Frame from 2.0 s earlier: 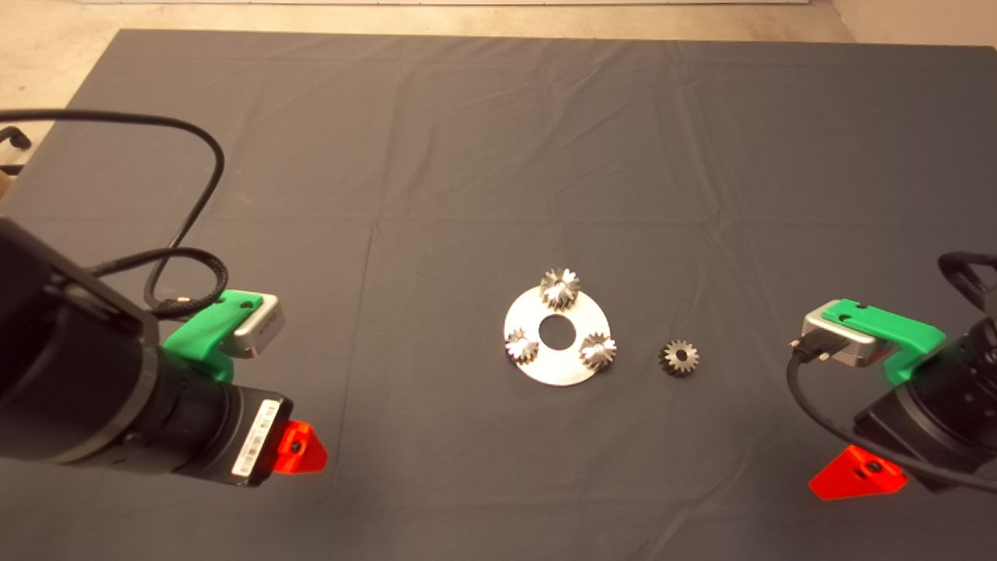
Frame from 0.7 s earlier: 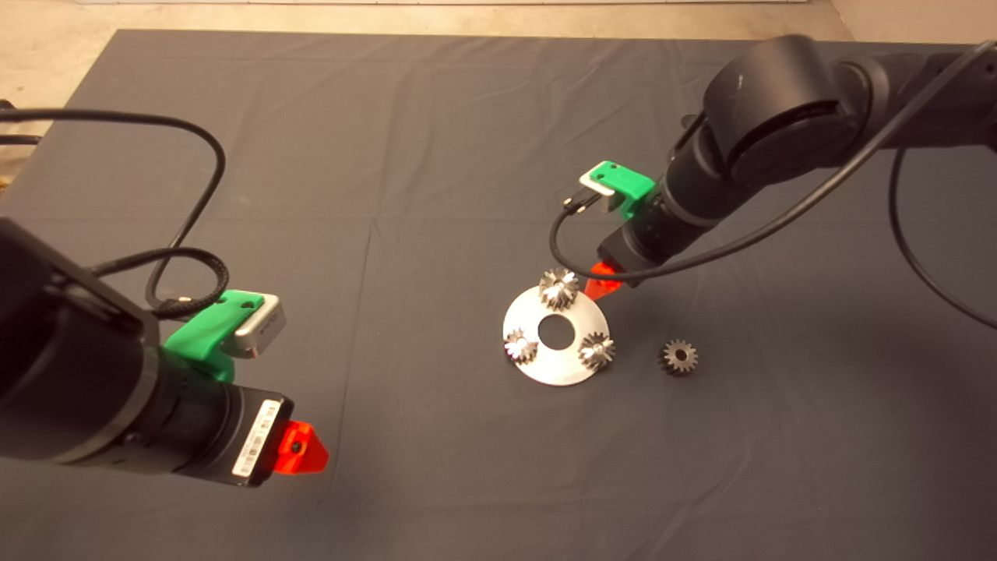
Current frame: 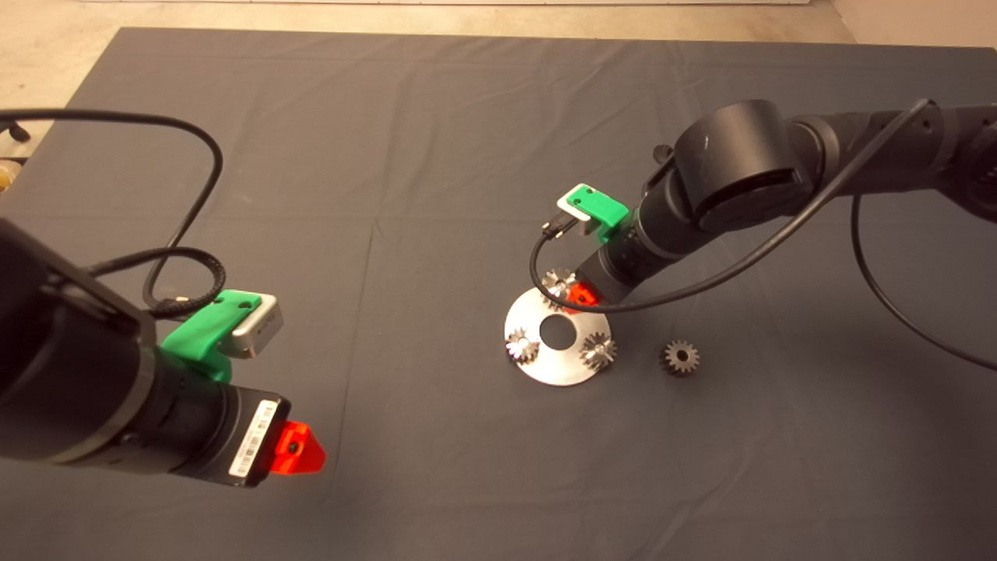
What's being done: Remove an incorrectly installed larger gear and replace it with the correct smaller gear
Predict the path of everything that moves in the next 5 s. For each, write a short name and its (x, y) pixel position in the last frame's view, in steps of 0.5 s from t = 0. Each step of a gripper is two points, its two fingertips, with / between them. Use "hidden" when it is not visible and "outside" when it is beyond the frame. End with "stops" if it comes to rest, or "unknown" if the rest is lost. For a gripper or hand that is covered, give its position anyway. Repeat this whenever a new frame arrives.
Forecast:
robot's right gripper: (571, 308)/(620, 265) (538, 309)/(587, 263) (536, 299)/(585, 254) (535, 301)/(587, 262) (533, 299)/(588, 264) (542, 300)/(597, 269) (546, 302)/(602, 272) (548, 297)/(602, 269) (549, 296)/(598, 271) (537, 290)/(584, 268) (536, 297)/(583, 274)

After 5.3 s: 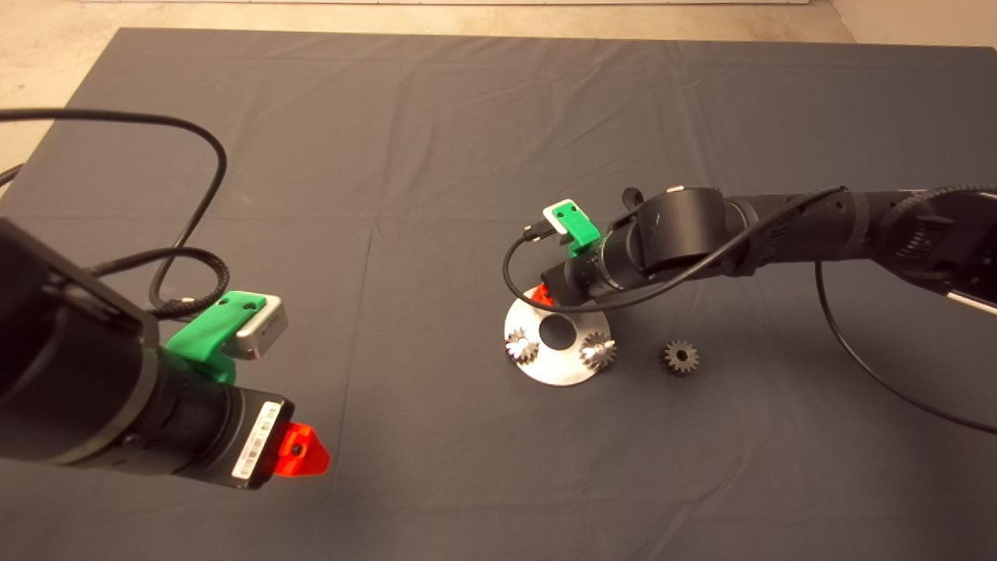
robot's right gripper: (538, 298)/(582, 277) (540, 297)/(579, 278) (543, 296)/(576, 280) (544, 297)/(573, 283) (546, 297)/(573, 283) (546, 298)/(572, 284) (546, 283)/(572, 268) (561, 281)/(588, 266) (631, 267)/(659, 256) (653, 275)/(681, 265) (647, 301)/(675, 290)

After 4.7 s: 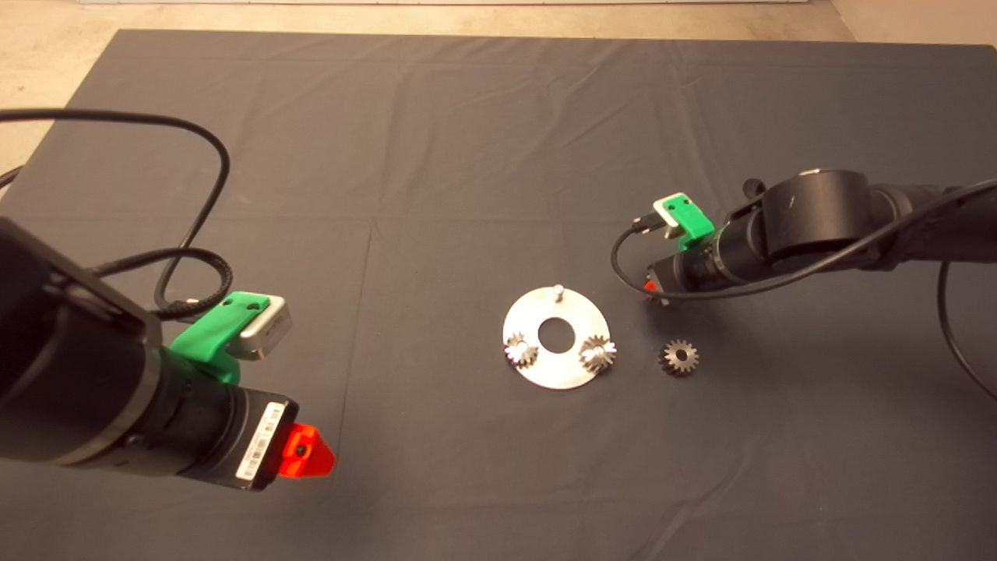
robot's left gripper: (216, 448)/(321, 464) (215, 448)/(322, 464) (216, 448)/(322, 464) (216, 448)/(322, 464) (215, 448)/(322, 464) (212, 454)/(318, 469) (200, 481)/(307, 490) (202, 504)/(308, 513) stops
robot's right gripper: (652, 289)/(681, 278) (647, 301)/(675, 290) (647, 299)/(677, 287) (644, 301)/(677, 287) (685, 296)/(727, 277) (703, 343)/(749, 312) (746, 348)/(794, 305) (756, 366)/(803, 327) (738, 394)/(778, 346) (725, 393)/(764, 341) (684, 393)/(720, 341)

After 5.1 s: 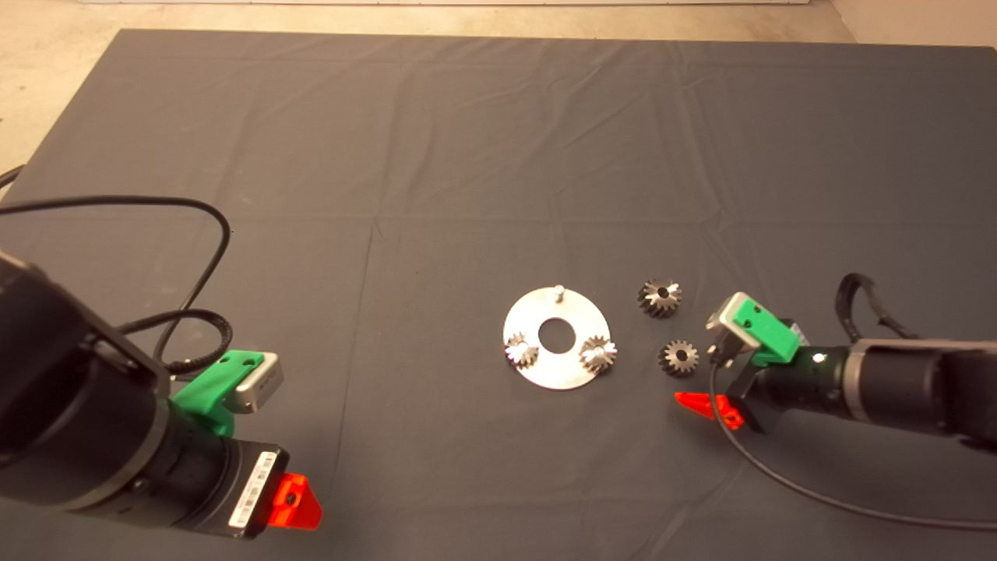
robot's right gripper: (677, 396)/(712, 345) (665, 378)/(701, 331) (660, 374)/(696, 330) (663, 373)/(695, 334) (662, 374)/(693, 337) (662, 375)/(690, 340) (662, 377)/(690, 342) (663, 379)/(691, 345) (668, 375)/(694, 344) stops

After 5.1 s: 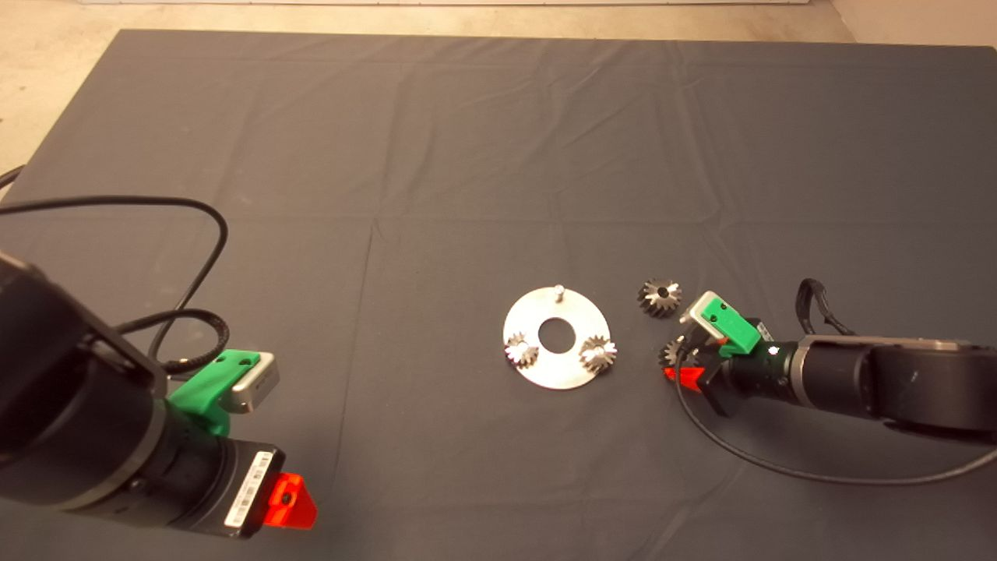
smaller metal gear: (679, 358) (680, 363) (680, 367) (681, 370) (673, 344) (644, 303) (613, 284) (595, 277) (586, 268) (578, 266) (571, 271)
robot's right gripper: (671, 369)/(689, 349) (672, 369)/(688, 350) (673, 371)/(688, 352) (675, 384)/(690, 364) (663, 354)/(680, 334) (625, 323)/(643, 304) (597, 296)/(616, 280) (589, 292)/(608, 276) (569, 294)/(588, 280) (567, 283)/(586, 268) (561, 286)/(579, 272)

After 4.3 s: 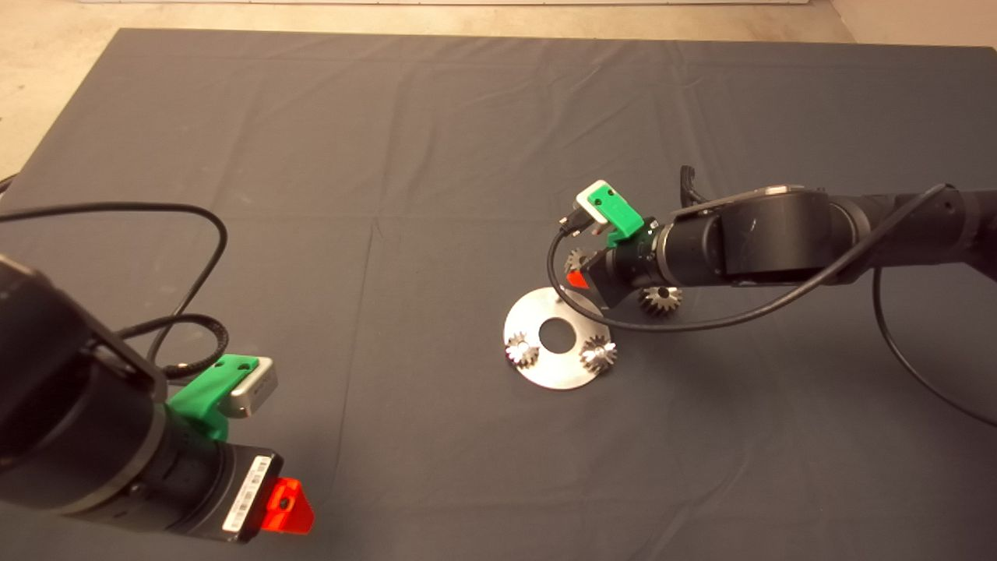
smaller metal gear: (581, 263) (574, 268) (568, 274) (567, 277) (565, 279) stops
robot's right gripper: (574, 277)/(593, 263) (561, 283)/(580, 269) (561, 286)/(580, 271) (562, 288)/(580, 274) (550, 299)/(567, 283) (552, 299)/(569, 283) (553, 298)/(571, 283) stops

